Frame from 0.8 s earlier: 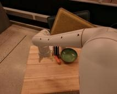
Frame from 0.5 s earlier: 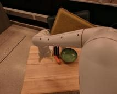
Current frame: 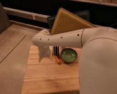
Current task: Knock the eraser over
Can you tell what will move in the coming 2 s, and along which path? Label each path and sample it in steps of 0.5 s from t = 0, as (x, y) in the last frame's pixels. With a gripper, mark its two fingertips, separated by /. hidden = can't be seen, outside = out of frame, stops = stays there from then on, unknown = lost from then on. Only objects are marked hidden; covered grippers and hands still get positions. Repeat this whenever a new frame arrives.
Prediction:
robot's right gripper: (41, 62)/(52, 61) (41, 62)/(52, 61) (41, 62)/(52, 61) (41, 61)/(53, 59) (45, 56)/(55, 53)

